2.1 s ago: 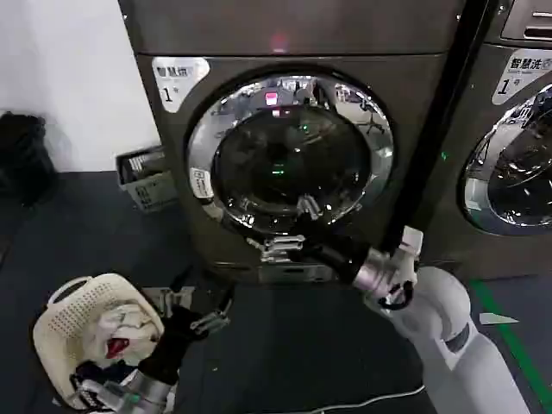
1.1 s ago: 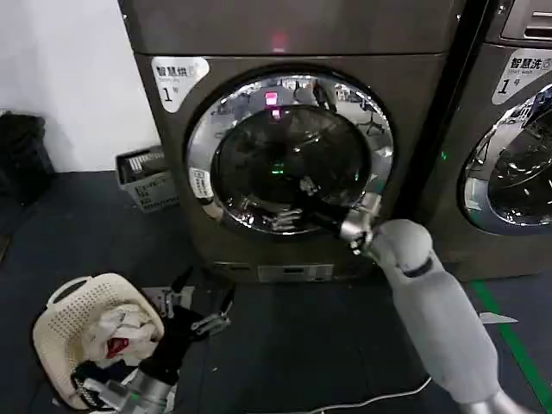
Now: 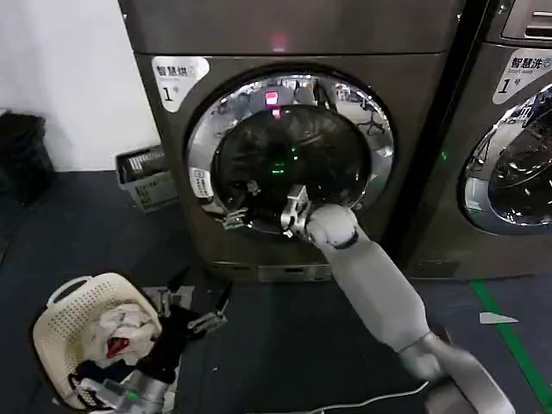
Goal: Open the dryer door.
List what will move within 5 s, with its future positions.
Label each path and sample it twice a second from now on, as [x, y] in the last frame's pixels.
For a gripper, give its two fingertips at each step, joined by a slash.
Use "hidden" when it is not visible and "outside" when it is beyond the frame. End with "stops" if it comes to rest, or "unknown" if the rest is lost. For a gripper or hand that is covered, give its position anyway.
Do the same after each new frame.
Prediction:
round chrome and glass dryer door: [290, 154] [290, 154] [289, 158] [289, 165] [287, 176] [292, 190] [302, 203] [311, 211] [316, 216] [318, 219] [356, 229]
left gripper: [189, 266]/[231, 281] [189, 265]/[231, 281] [187, 264]/[228, 280] [177, 262]/[217, 277] [143, 254]/[183, 269] [115, 240]/[153, 248] [146, 229]/[180, 242] [178, 224]/[210, 241] [212, 223]/[240, 243] [251, 227]/[272, 251] [295, 237]/[317, 268]
right gripper: [229, 184]/[205, 212] [217, 181]/[194, 210] [213, 187]/[191, 220] [214, 201]/[195, 240] [215, 218]/[202, 269] [223, 241]/[214, 296] [249, 263]/[243, 329] [282, 280]/[278, 342] [339, 266]/[336, 319] [428, 246]/[422, 290] outside

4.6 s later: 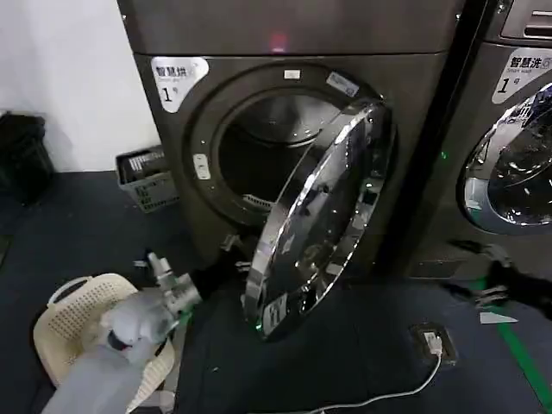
round chrome and glass dryer door: [318, 219] [366, 231] [413, 243] [461, 255] [487, 243] [495, 223] [495, 214] [494, 208] stops
left gripper: [259, 228]/[278, 253] [304, 239]/[327, 271] [349, 251]/[377, 290] [394, 263]/[426, 309] [449, 256]/[480, 303] [465, 242]/[493, 286] [443, 229]/[469, 270] [427, 222]/[454, 260] [449, 223]/[481, 263] [467, 231]/[499, 281] [441, 253]/[464, 310]

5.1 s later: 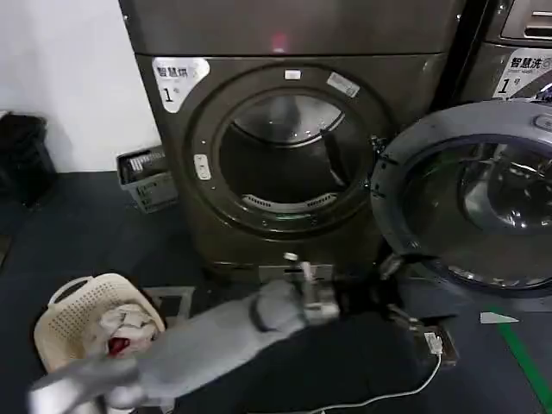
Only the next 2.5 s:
left gripper: [436, 257]/[457, 316] [321, 254]/[336, 303] [233, 273]/[239, 320] [153, 293]/[151, 340] [103, 296]/[96, 343] [84, 302]/[76, 346]

